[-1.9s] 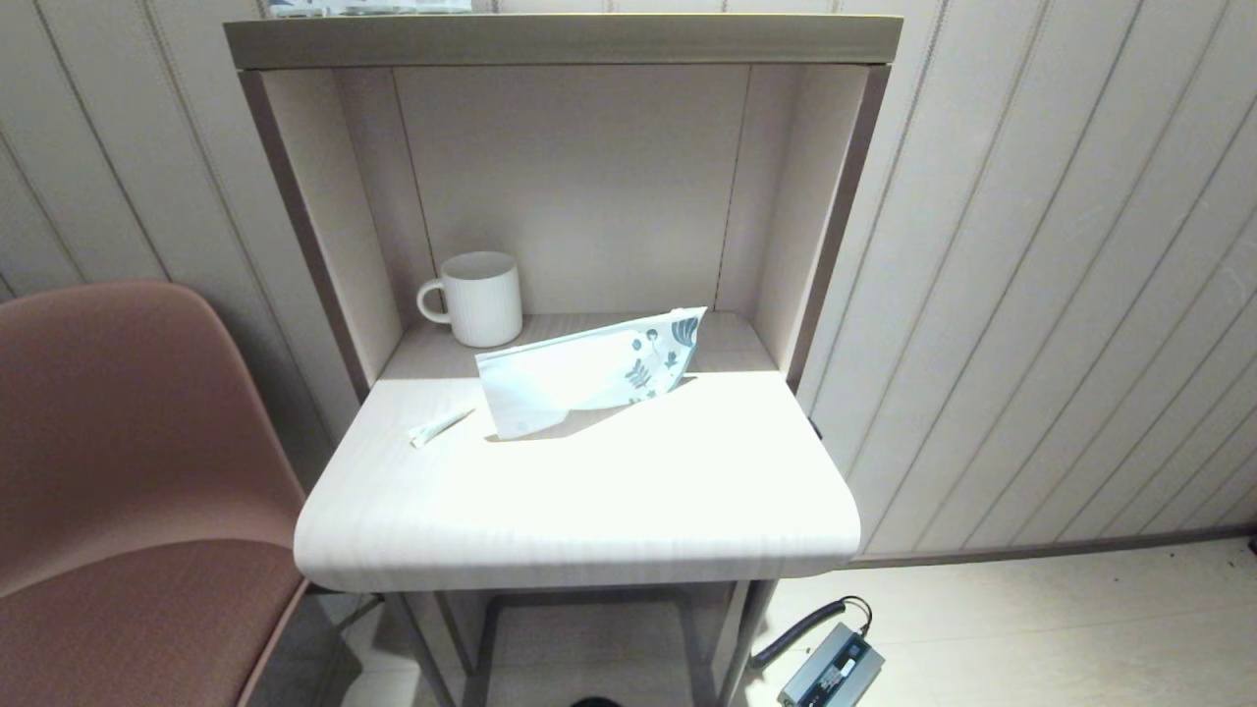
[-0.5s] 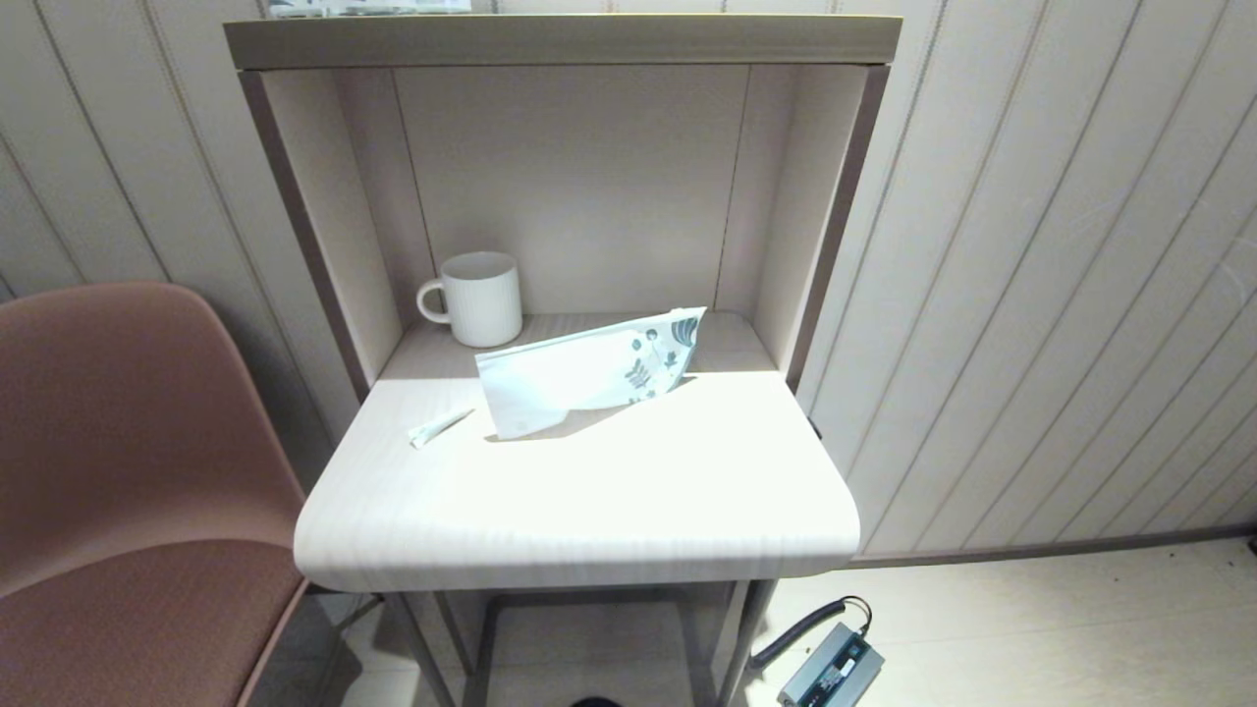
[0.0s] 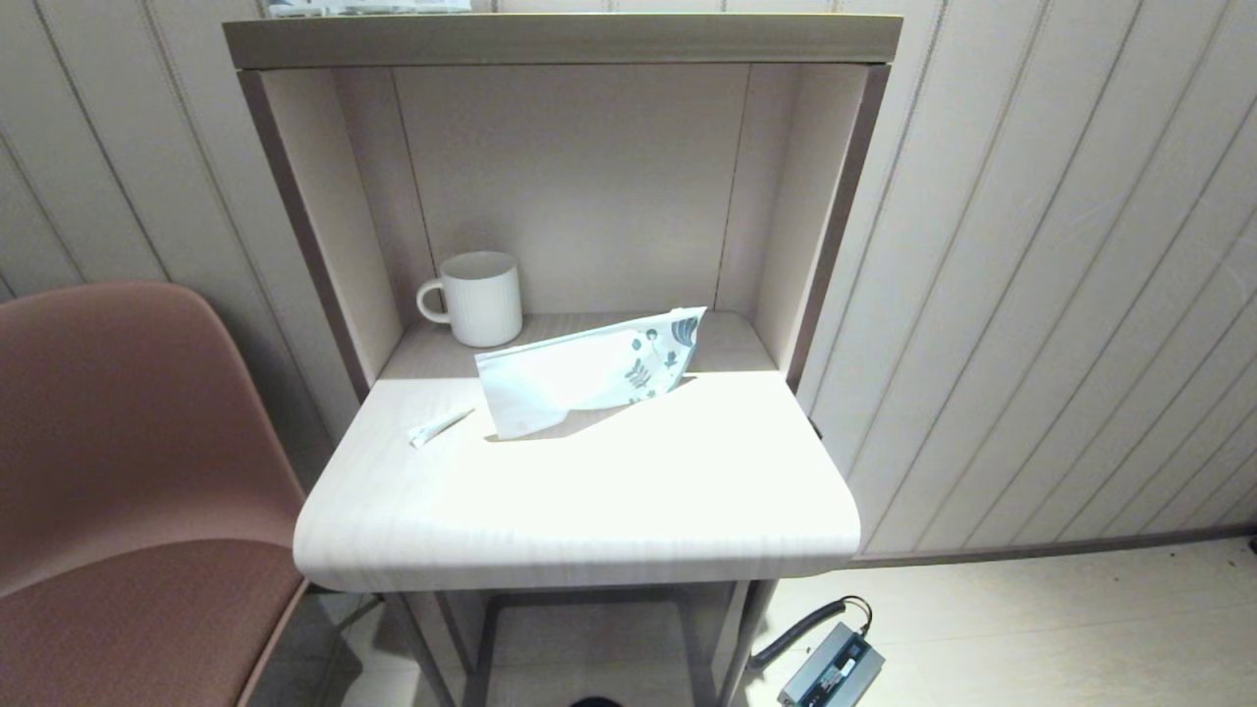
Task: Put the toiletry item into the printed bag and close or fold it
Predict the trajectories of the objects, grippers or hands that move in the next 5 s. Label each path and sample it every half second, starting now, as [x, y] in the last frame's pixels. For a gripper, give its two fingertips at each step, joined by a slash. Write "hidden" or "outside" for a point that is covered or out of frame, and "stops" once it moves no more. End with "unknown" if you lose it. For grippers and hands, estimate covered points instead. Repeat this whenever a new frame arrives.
white zip bag with blue print: [587, 371] [587, 371] [587, 371] [587, 371] [587, 371] [589, 370] [588, 369] [586, 371] [583, 373] [583, 373] [565, 355]
robot's right gripper: outside [901, 386]/[904, 386] [764, 374]/[767, 374] [724, 358]/[727, 358] [703, 363]/[746, 358] [651, 357]/[704, 349] [648, 349]/[705, 340] [644, 358]/[703, 341] [682, 298]/[754, 293] [658, 303]/[751, 313] [616, 309]/[697, 318]

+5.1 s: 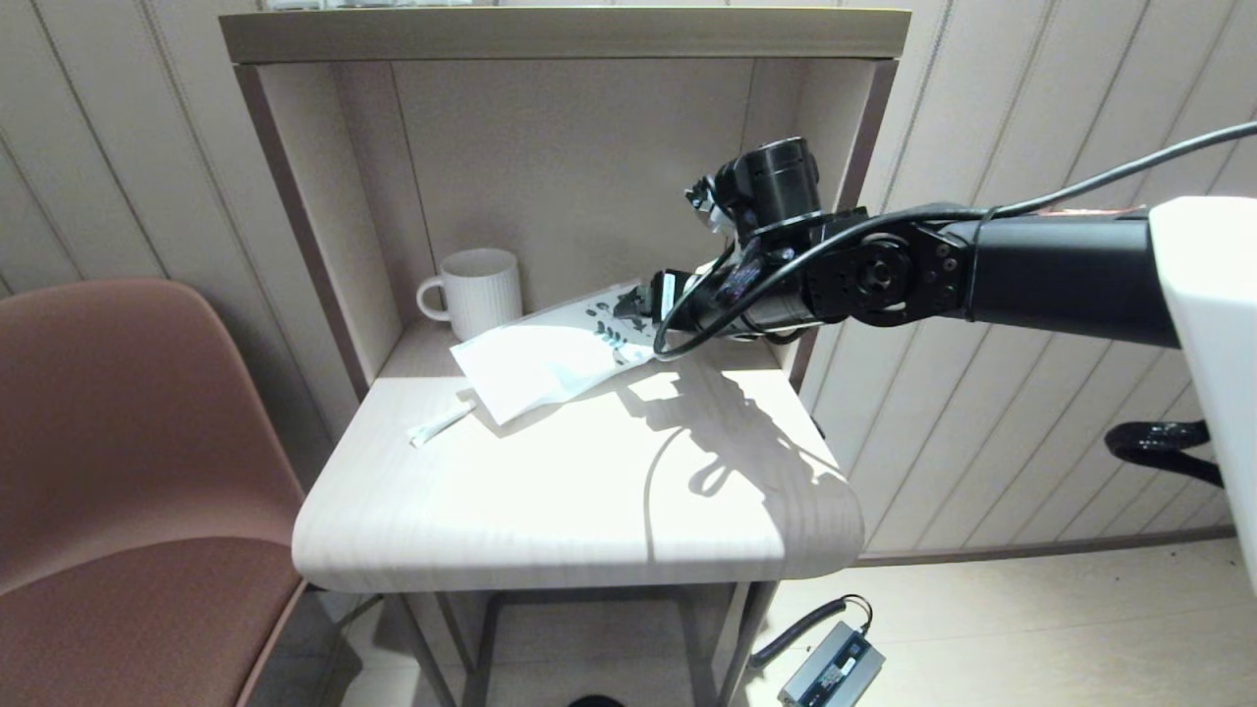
white zip bag with blue print: [562, 352] [564, 363] [556, 357] [554, 355] [555, 356] [562, 361] [581, 374] [611, 394] [625, 410] [616, 419] [607, 428]
robot's right gripper: [616, 310]/[698, 320] [624, 321]/[703, 332] [605, 334]/[679, 343] [604, 313]/[679, 328] [586, 332]/[661, 336] [596, 361]/[659, 362] [613, 362]/[644, 362] [656, 349]/[658, 349] [721, 353]/[724, 353] [702, 373]/[705, 374] [687, 393]/[690, 394]

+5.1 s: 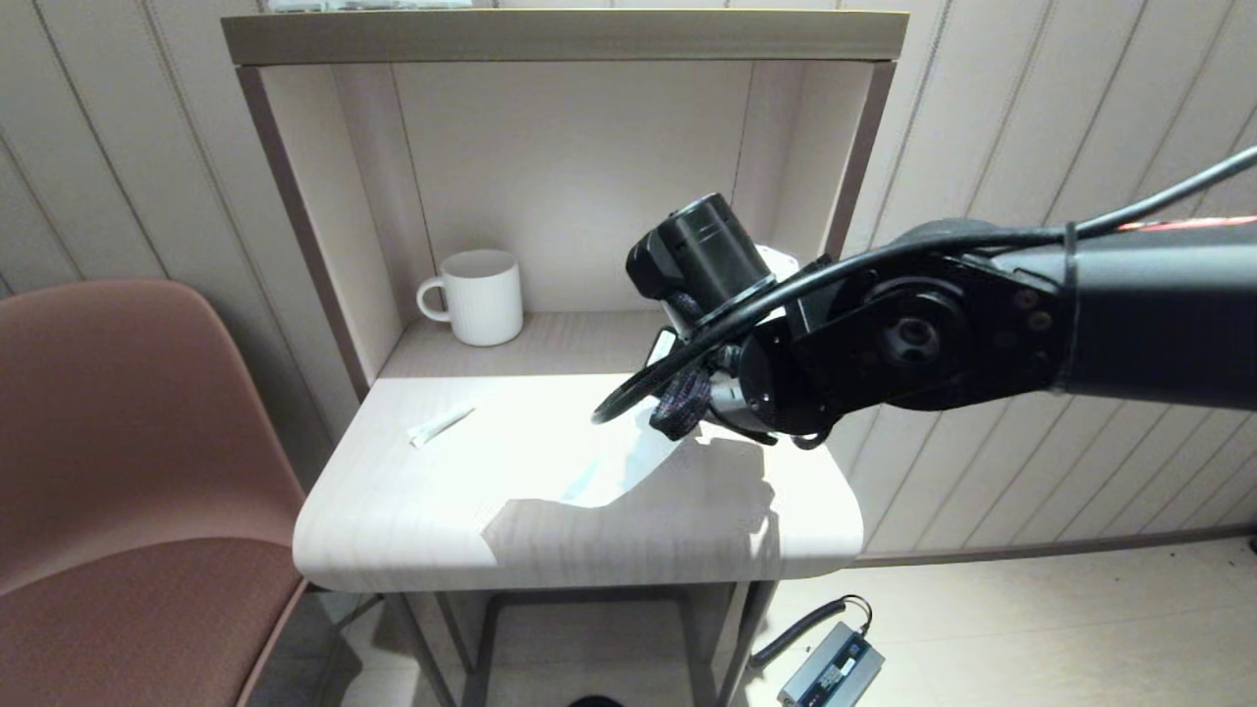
white zip bag with blue print: [605, 430] [608, 417] [591, 430] [583, 450] stops
robot's right gripper: [689, 391]/[692, 392] [702, 394]/[705, 395] [680, 391]/[716, 408] [673, 357]/[754, 392] [759, 358]/[849, 370] [782, 358]/[845, 381] [784, 362]/[832, 387] [805, 378]/[807, 379] [765, 384]/[767, 385] [741, 395]/[772, 403] [680, 385]/[729, 397]

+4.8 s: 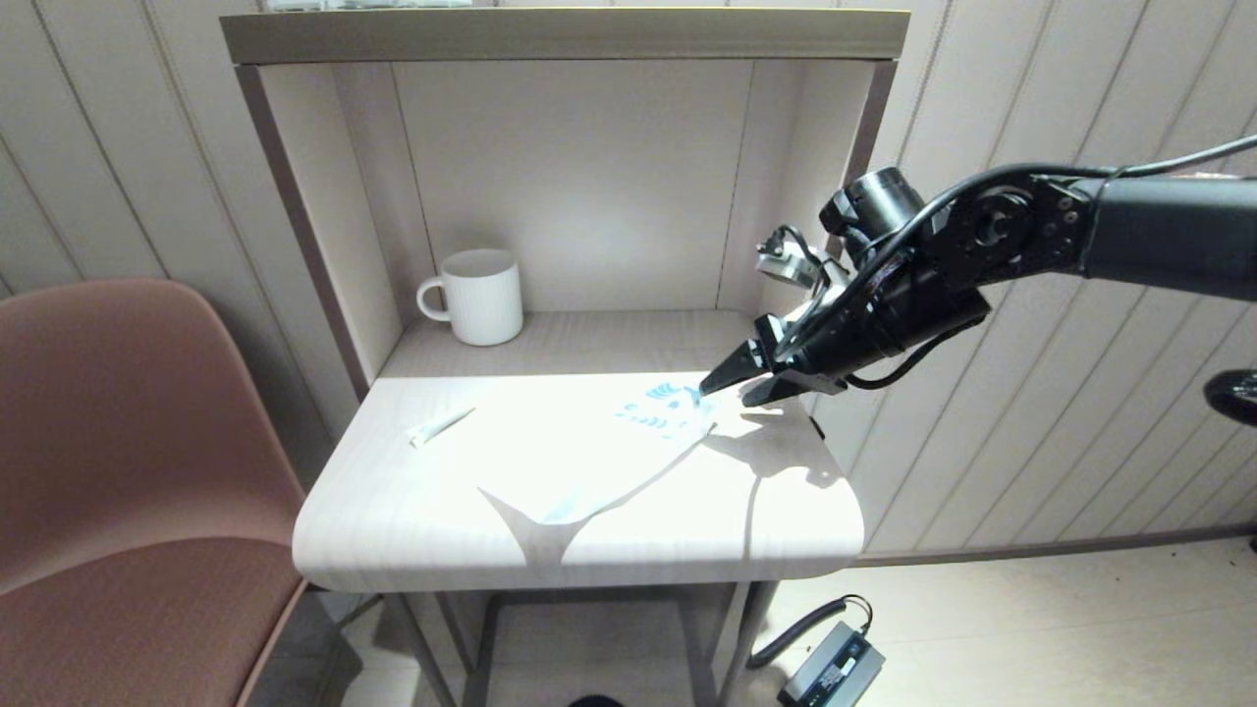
white zip bag with blue print: [583, 450] [585, 450] [583, 451] [579, 452] [575, 454] [579, 471] [597, 470] [626, 435] [656, 363] [668, 307] [668, 267]
robot's left gripper: outside outside outside outside outside outside outside outside outside [39, 641]/[40, 643] [210, 483]/[209, 484]
robot's right gripper: [702, 390]/[746, 401] [670, 393]/[722, 405] [649, 409]/[699, 424] [648, 424]/[697, 443] [654, 436]/[694, 452] [684, 448]/[685, 449] [695, 421]/[697, 422] [733, 357]/[734, 358] [753, 319]/[754, 319] [777, 238]/[779, 239] [793, 220]/[795, 221]

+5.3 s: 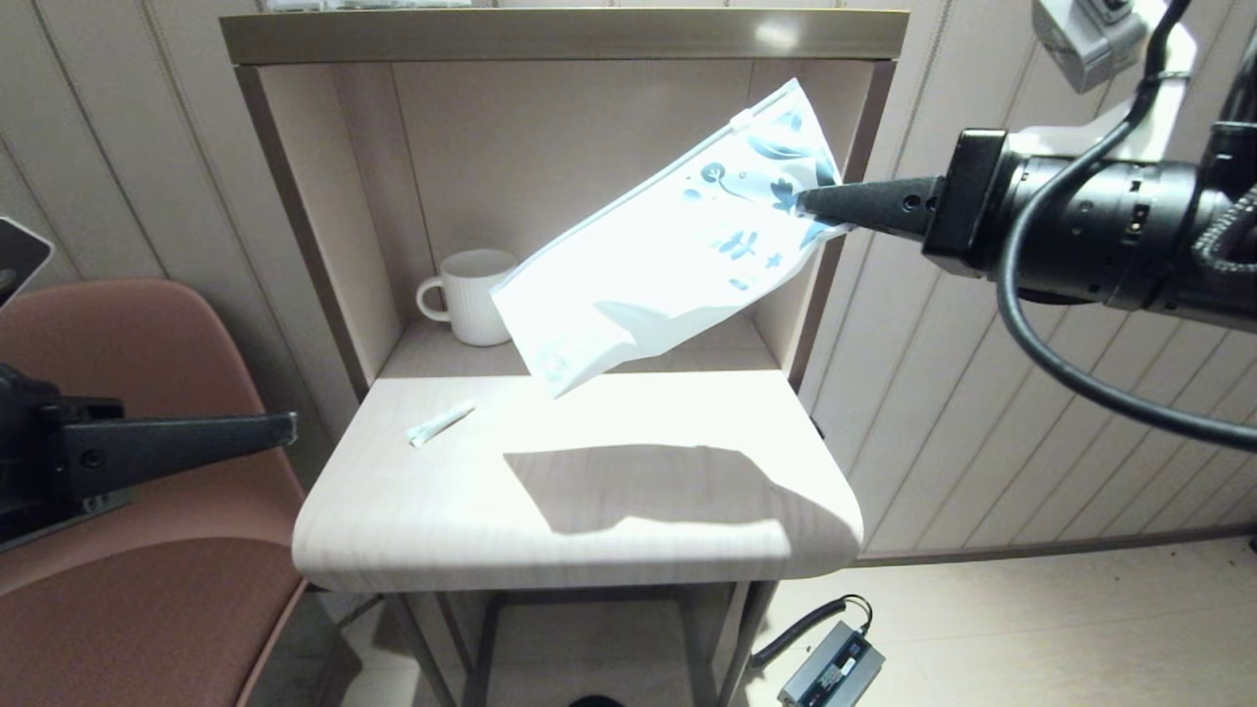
white zip bag with blue print: [668, 245] [654, 249] [640, 252] [625, 261] [609, 287] [602, 291] [600, 293] [588, 317] [583, 340] [589, 348] [599, 352]
robot's left gripper: [292, 423]/[291, 424] [390, 358]/[390, 358] [426, 366]/[415, 372] [505, 381]/[497, 397] [512, 352]/[508, 368] [516, 355]/[509, 374] [516, 367]/[512, 374] [512, 381]/[511, 382] [509, 390]/[508, 391] [509, 387]/[509, 388] [506, 402]/[505, 403]
robot's right gripper: [802, 206]/[804, 207] [801, 186]/[803, 188] [792, 187]/[794, 188] [765, 204]/[768, 205] [746, 228]/[748, 228] [738, 230]/[740, 231] [738, 229]/[740, 229] [732, 251]/[734, 252] [725, 298]/[727, 298] [707, 319]/[721, 317] [683, 324]/[735, 314]

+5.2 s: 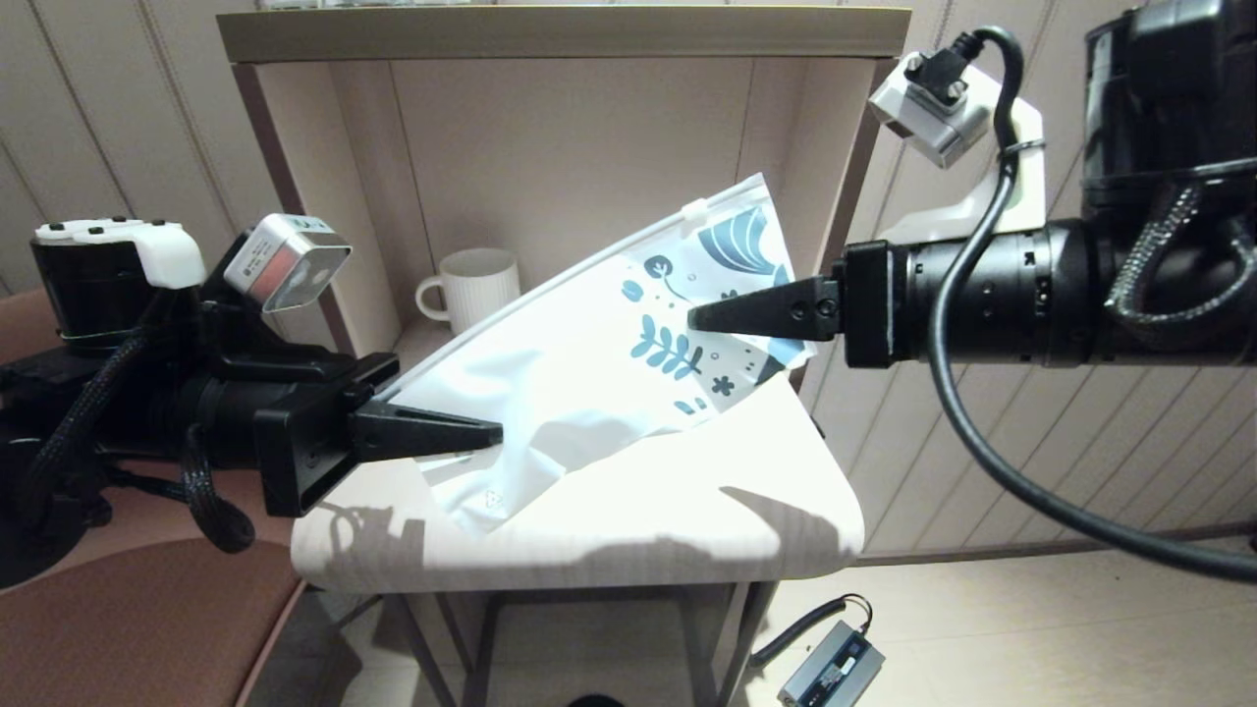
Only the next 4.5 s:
white zip bag with blue print: [603, 353] [663, 417] [685, 426] [701, 437] [721, 475] [727, 473] [727, 475] [702, 484] [687, 490] [691, 498]
robot's left gripper: [504, 426]/[503, 428] [542, 492]/[540, 495] [542, 492]/[540, 494] [545, 509]/[542, 511] [562, 532]/[559, 535] [562, 536]/[559, 540] [563, 538]/[560, 541] [565, 537]/[562, 540] [580, 536]/[577, 539] [602, 515]/[584, 545]
robot's right gripper: [692, 321]/[750, 314] [744, 311]/[795, 314] [808, 412]/[830, 352] [847, 442]/[836, 353] [815, 445]/[800, 357] [841, 469]/[813, 370] [844, 460]/[816, 377] [821, 424]/[820, 420] [814, 460]/[812, 456] [815, 468]/[814, 463]

